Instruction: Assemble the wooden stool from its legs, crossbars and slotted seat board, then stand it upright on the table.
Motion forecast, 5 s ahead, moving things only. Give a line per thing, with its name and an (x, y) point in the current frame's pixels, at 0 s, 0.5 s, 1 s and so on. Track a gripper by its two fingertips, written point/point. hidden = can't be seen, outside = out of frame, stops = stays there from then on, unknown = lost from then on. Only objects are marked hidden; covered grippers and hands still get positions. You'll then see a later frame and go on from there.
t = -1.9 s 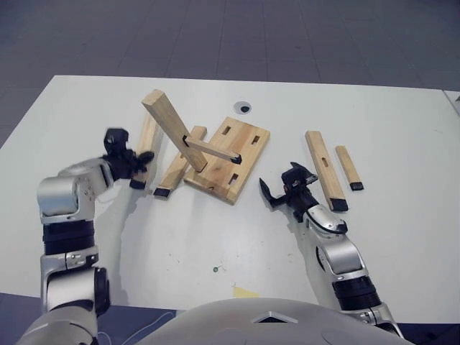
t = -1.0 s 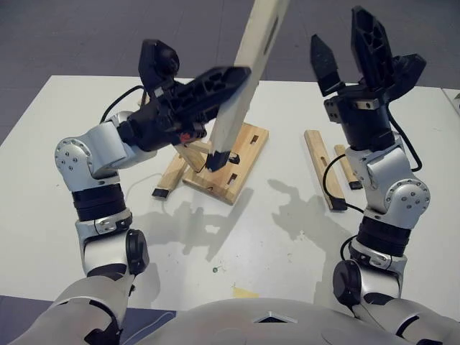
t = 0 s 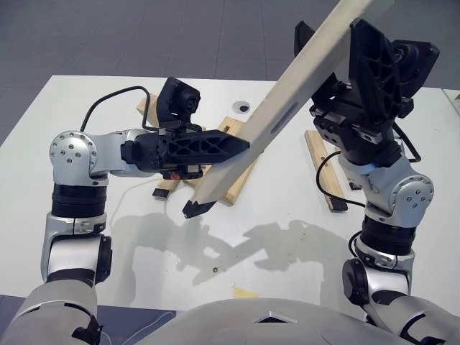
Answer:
slotted wooden leg: (282, 105) (271, 133) (233, 243) (228, 248) (226, 250) (226, 250) (226, 249) (226, 235) (252, 113) (235, 17) (252, 33)
left gripper: (250, 144)/(237, 146) (250, 128)/(241, 136) (252, 59)/(250, 88) (196, 64)/(182, 68) (172, 187)/(163, 149) (186, 242)/(182, 205) (193, 258)/(191, 233) (194, 244)/(192, 232) (197, 153)/(184, 131) (187, 39)/(186, 41) (211, 34)/(216, 56)
right gripper: (356, 19)/(300, 22) (338, 16)/(308, 20) (317, 37)/(314, 45) (269, 134)/(275, 126) (270, 175)/(281, 160) (264, 178)/(277, 161) (259, 181)/(274, 162) (257, 180)/(272, 161) (280, 149)/(290, 146) (298, 122)/(301, 130) (315, 77)/(307, 101)

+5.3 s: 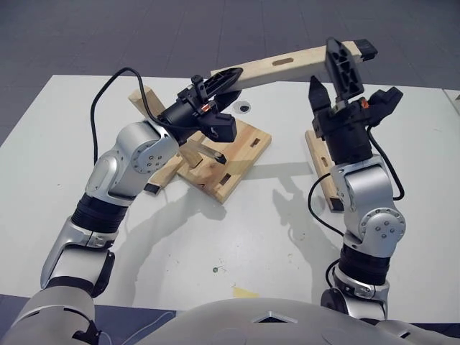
slotted wooden leg: (291, 65) (305, 69) (303, 74) (304, 77) (314, 75) (322, 78) (327, 55) (334, 7) (323, 5) (311, 4) (302, 5)
left gripper: (243, 69)/(241, 91) (253, 72)/(250, 93) (250, 63)/(250, 93) (249, 49)/(252, 89) (262, 46)/(253, 62) (297, 60)/(253, 40) (270, 26)/(249, 39) (198, 0)/(240, 21) (209, 0)/(237, 19) (220, 0)/(234, 16) (229, 0)/(231, 15)
right gripper: (330, 38)/(313, 76) (366, 35)/(346, 72) (359, 48)/(349, 78) (357, 57)/(351, 81) (373, 54)/(367, 76) (388, 50)/(381, 72) (401, 31)/(393, 49) (420, 0)/(410, 4) (410, 0)/(400, 2) (400, 0)/(391, 1) (389, 0)/(380, 0)

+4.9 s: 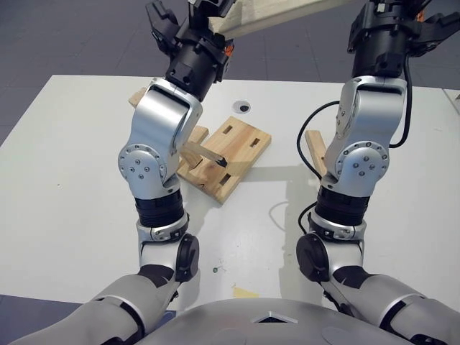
slotted wooden leg: (302, 2) (300, 13) (291, 18) hidden hidden (262, 29) (271, 76) (266, 89) (260, 102) (273, 98) (314, 68)
left gripper: (229, 0)/(231, 14) (230, 0)/(231, 19) (224, 0)/(224, 16) outside outside outside (302, 75)/(291, 39) (296, 90)/(291, 45) (290, 104)/(292, 52) (270, 110)/(268, 61) (229, 102)/(209, 72)
right gripper: (392, 0)/(383, 0) (380, 0)/(372, 9) (361, 5)/(355, 25) (328, 17)/(320, 46) (326, 18)/(319, 49) (311, 46)/(321, 31) (243, 104)/(267, 39) (246, 111)/(266, 60) (249, 119)/(265, 81) (270, 104)/(286, 79) (317, 57)/(339, 43)

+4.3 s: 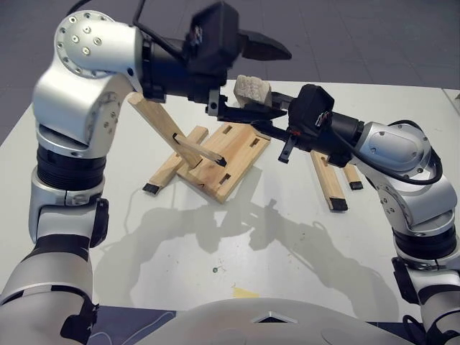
slotted wooden leg: (257, 110) (298, 80) (338, 50) (363, 31) (368, 32) (370, 36) (365, 44) (362, 68) (337, 96) (323, 109) (318, 110)
slotted wooden seat board: (225, 160) (227, 160) (228, 160) (238, 165) (252, 172) (252, 172) (252, 172) (244, 156) (243, 151) stops
slotted wooden leg: (166, 129) (171, 130) (175, 131) (204, 151) (242, 179) (242, 178) (240, 174) (242, 156) (245, 150) stops
short wooden crossbar: (201, 149) (207, 151) (213, 152) (243, 159) (282, 170) (281, 169) (280, 166) (276, 145) (277, 138) stops
left gripper: (287, 113)/(292, 56) (245, 105)/(233, 68) (204, 97)/(173, 79) (190, 74)/(148, 65) (225, 112)/(191, 82) (253, 201)/(235, 157) (257, 183)/(242, 160) (257, 159)/(242, 142) (260, 152)/(244, 136) stops
right gripper: (251, 123)/(264, 93) (298, 76)/(318, 57) (345, 28)/(371, 22) (375, 0)/(404, 0) (379, 0)/(408, 1) (379, 1)/(407, 5) (369, 4)/(397, 14) (365, 39)/(388, 48) (332, 77)/(355, 83) (313, 95)/(336, 99) (308, 96)/(331, 100)

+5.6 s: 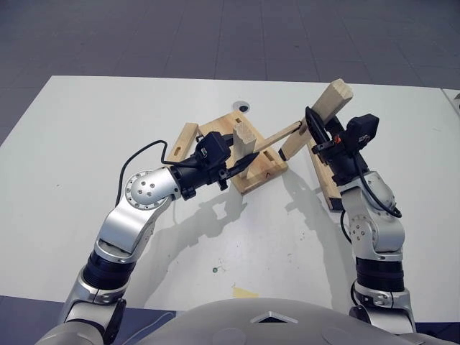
slotted wooden leg: (316, 121) (309, 111) (307, 109) (304, 110) (301, 112) (298, 113) (296, 114) (294, 114) (292, 115) (290, 116) (287, 118)
slotted wooden seat board: (241, 151) (239, 150) (238, 150) (237, 149) (237, 149) (236, 148) (235, 148) stops
slotted wooden leg: (244, 150) (241, 149) (240, 149) (240, 148) (239, 147) (239, 147) (236, 145) (233, 144) (229, 144) (225, 145) (223, 146)
short wooden crossbar: (276, 137) (275, 134) (273, 134) (272, 133) (271, 133) (269, 132) (267, 133) (264, 133) (261, 134) (258, 136) (256, 136)
left gripper: (259, 152)/(243, 135) (258, 151)/(241, 134) (256, 151)/(240, 134) (256, 150)/(239, 134) (255, 149)/(238, 133) (255, 148)/(237, 132) (256, 155)/(232, 131) (259, 164)/(226, 130) (259, 168)/(223, 132) (259, 170)/(221, 134) (257, 170)/(220, 134)
right gripper: (307, 107)/(329, 111) (300, 96)/(321, 100) (296, 96)/(319, 99) (293, 97)/(316, 99) (292, 98)/(312, 99) (290, 100)/(308, 99) (289, 100)/(307, 100) (287, 101)/(306, 100) (284, 103)/(303, 102) (281, 105)/(300, 104) (277, 107)/(296, 106)

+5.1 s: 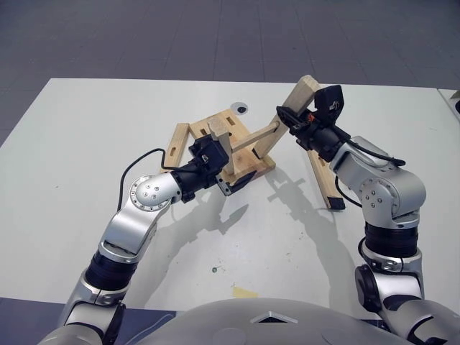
slotted wooden leg: (287, 118) (296, 116) (295, 115) (286, 118) (282, 120) (290, 113) (307, 96) (309, 89) (305, 83) (304, 80) (301, 79)
slotted wooden seat board: (231, 148) (238, 149) (238, 149) (233, 149) (231, 149) (239, 150) (257, 151) (262, 151) (267, 149) (270, 149) (279, 152)
slotted wooden leg: (223, 147) (234, 143) (231, 142) (220, 141) (216, 141) (242, 139) (306, 136) (324, 132) (333, 123) (344, 116) (354, 105)
short wooden crossbar: (255, 137) (265, 135) (262, 134) (253, 136) (250, 137) (265, 132) (301, 121) (309, 116) (313, 109) (318, 104) (321, 98)
slotted wooden leg: (326, 170) (326, 170) (326, 170) (326, 170) (326, 170) (326, 170) (326, 170) (328, 169) (332, 168) (335, 168) (337, 168)
left gripper: (257, 170)/(219, 134) (259, 171)/(224, 133) (256, 119)/(220, 86) (251, 47)/(207, 34) (224, 56)/(180, 49) (186, 51)/(141, 51) (202, 65)/(161, 64) (209, 72)/(168, 69) (213, 75)/(173, 71) (216, 77)/(177, 72) (218, 77)/(178, 73)
right gripper: (277, 107)/(295, 106) (298, 75)/(312, 73) (377, 0)/(406, 0) (329, 9)/(362, 14) (305, 37)/(336, 47) (331, 42)/(363, 49) (356, 7)/(394, 9) (327, 48)/(366, 33) (323, 64)/(377, 36) (295, 117)/(333, 99) (266, 149)/(297, 129)

